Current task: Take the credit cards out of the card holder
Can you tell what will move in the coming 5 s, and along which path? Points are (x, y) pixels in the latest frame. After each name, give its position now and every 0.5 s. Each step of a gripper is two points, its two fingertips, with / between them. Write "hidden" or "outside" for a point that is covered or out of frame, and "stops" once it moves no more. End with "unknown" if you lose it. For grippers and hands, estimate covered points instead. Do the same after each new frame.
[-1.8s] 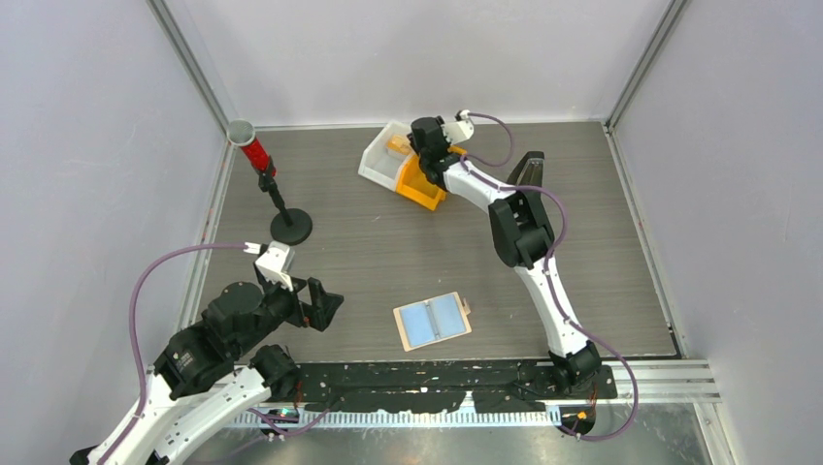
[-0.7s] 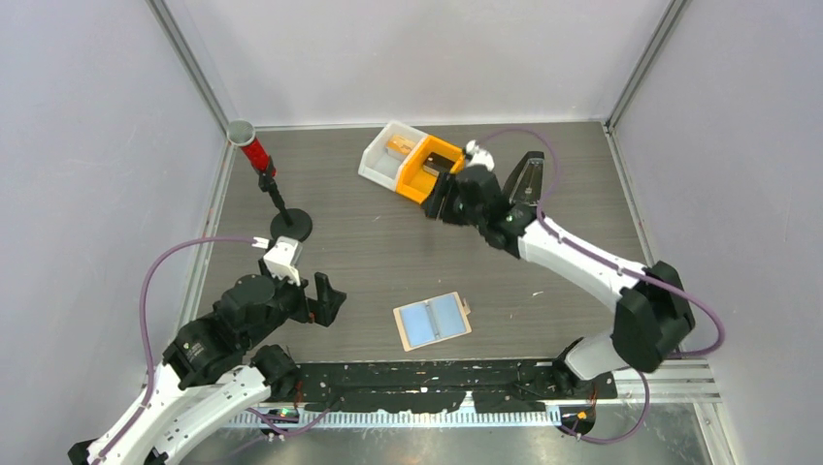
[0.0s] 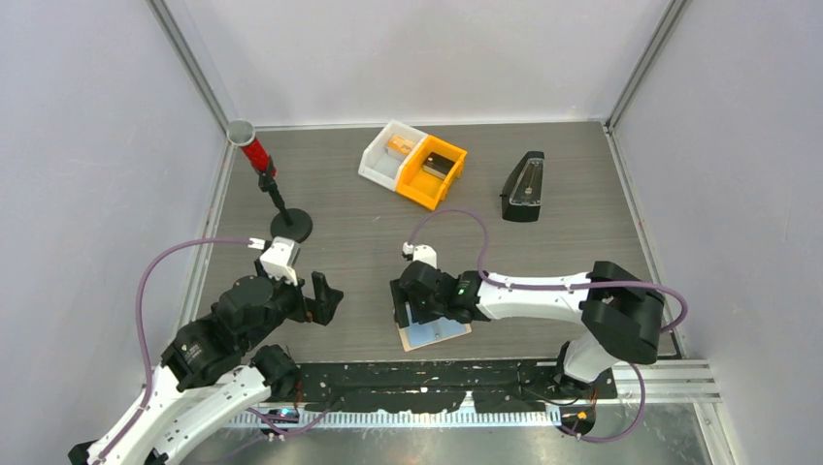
robot's left gripper: (305, 281)/(342, 291) (305, 281)/(342, 291) (306, 281)/(343, 291) (338, 289)/(370, 298) (398, 309)/(406, 311) (414, 319)/(415, 319) (415, 322)/(416, 322) (417, 323)/(417, 323) (416, 324)/(417, 324) (416, 324)/(416, 324) (411, 319)/(413, 319)
robot's right gripper: (397, 317)/(423, 309) (404, 325)/(430, 317) (411, 321)/(425, 317) (418, 305)/(440, 301) (451, 309)/(465, 307) (452, 313)/(465, 312) (452, 315)/(464, 313) (448, 314)/(459, 313) (442, 314)/(452, 313) (433, 311)/(440, 310) (428, 315)/(435, 314)

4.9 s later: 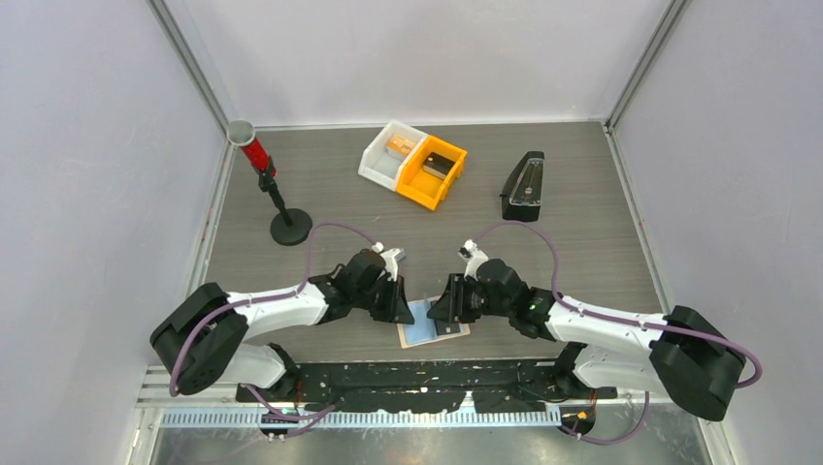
orange credit card: hidden (422, 320) (422, 320) (423, 321) (423, 320) (427, 317) (432, 315) (440, 307) (436, 291) stops
robot's left gripper: (412, 320)/(413, 320) (401, 309)/(407, 310) (404, 319)/(406, 319) (406, 319)/(407, 319) (407, 318)/(408, 318) (407, 318)/(407, 318) (405, 318)/(406, 318) (400, 311)/(411, 312) (404, 294)/(420, 295) (419, 288)/(429, 288) (431, 291)/(431, 291)
robot's right gripper: (428, 314)/(435, 314) (425, 315)/(432, 314) (429, 317)/(436, 317) (428, 319)/(435, 319) (431, 318)/(432, 318) (435, 314)/(435, 314) (443, 310)/(443, 310) (450, 306)/(450, 306) (448, 292)/(448, 292) stops

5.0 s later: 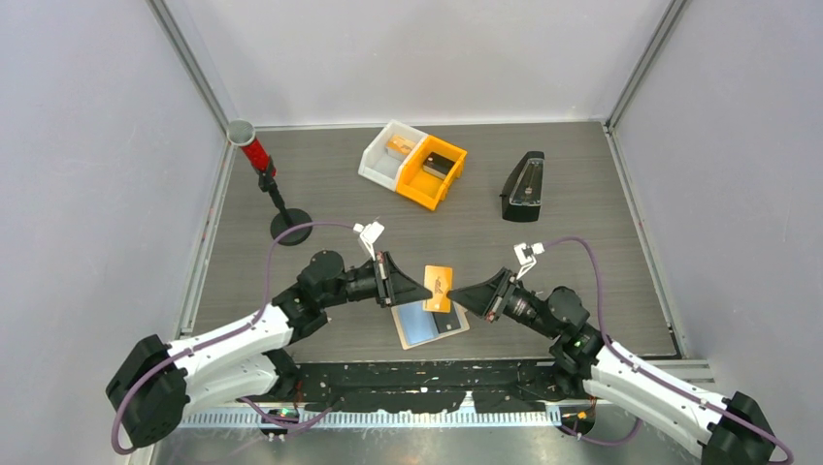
orange credit card: (437, 289) (422, 320) (421, 333) (422, 337) (423, 337) (422, 334) (417, 302) (396, 245) (403, 189) (408, 147) (408, 138)
robot's left gripper: (431, 292)/(431, 292) (414, 322)/(414, 322) (413, 335)/(414, 335) (414, 337)/(414, 338) (414, 338)/(414, 338) (410, 328)/(417, 335) (387, 311)/(408, 327) (342, 288)/(376, 300) (322, 285)/(358, 293) stops
robot's right gripper: (448, 293)/(449, 292) (446, 294)/(450, 287) (430, 315)/(433, 308) (429, 315)/(429, 313) (428, 316)/(429, 315) (429, 313)/(429, 313) (427, 284)/(427, 284) (409, 228)/(409, 228) (418, 174)/(418, 175) (426, 142)/(426, 142) (425, 131)/(426, 131)

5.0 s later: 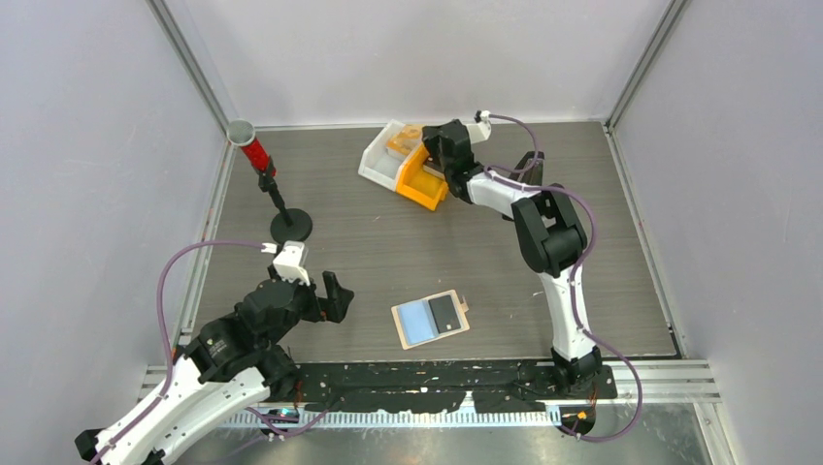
robot's left gripper: (316, 285)/(352, 291) (316, 285)/(352, 291) (315, 284)/(351, 290) (315, 284)/(351, 290) (315, 284)/(351, 290) (315, 283)/(351, 289) (336, 296)/(368, 301) (371, 304)/(395, 305) (387, 309)/(410, 309) (411, 308)/(429, 307) (419, 307)/(432, 306)
robot's right gripper: (424, 130)/(425, 130) (414, 136)/(414, 136) (414, 137)/(415, 137) (414, 135)/(414, 136) (412, 129)/(415, 133) (420, 135)/(430, 141) (442, 230)/(457, 232) (437, 302)/(450, 299) (439, 312)/(453, 309) (446, 313)/(458, 311) (446, 314)/(456, 313)

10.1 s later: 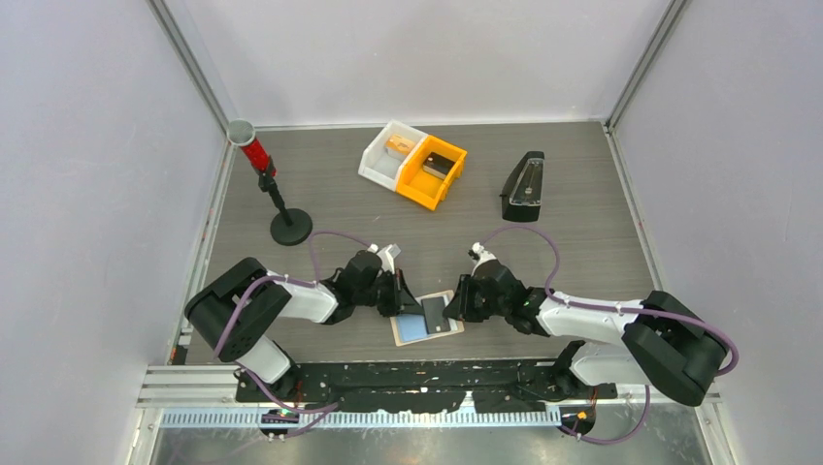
black credit card: (436, 315) (436, 315) (434, 315) (432, 315) (430, 316) (428, 317) (428, 317) (428, 317) (425, 317) (410, 317) (409, 322)
robot's left gripper: (423, 310)/(424, 310) (423, 310)/(424, 310) (419, 310)/(420, 310) (417, 310)/(417, 310) (415, 312)/(416, 312) (409, 313)/(411, 313) (412, 311)/(421, 308) (415, 310)/(417, 310) (414, 311)/(414, 310) (399, 307)/(399, 307) (397, 311)/(397, 311)
robot's right gripper: (444, 313)/(447, 313) (446, 314)/(449, 314) (450, 312)/(453, 313) (440, 311)/(446, 310) (436, 311)/(441, 311) (435, 311)/(438, 311) (435, 311)/(438, 311) (435, 311)/(438, 311) (437, 312)/(439, 312) (440, 314)/(445, 313) (428, 299)/(436, 292)

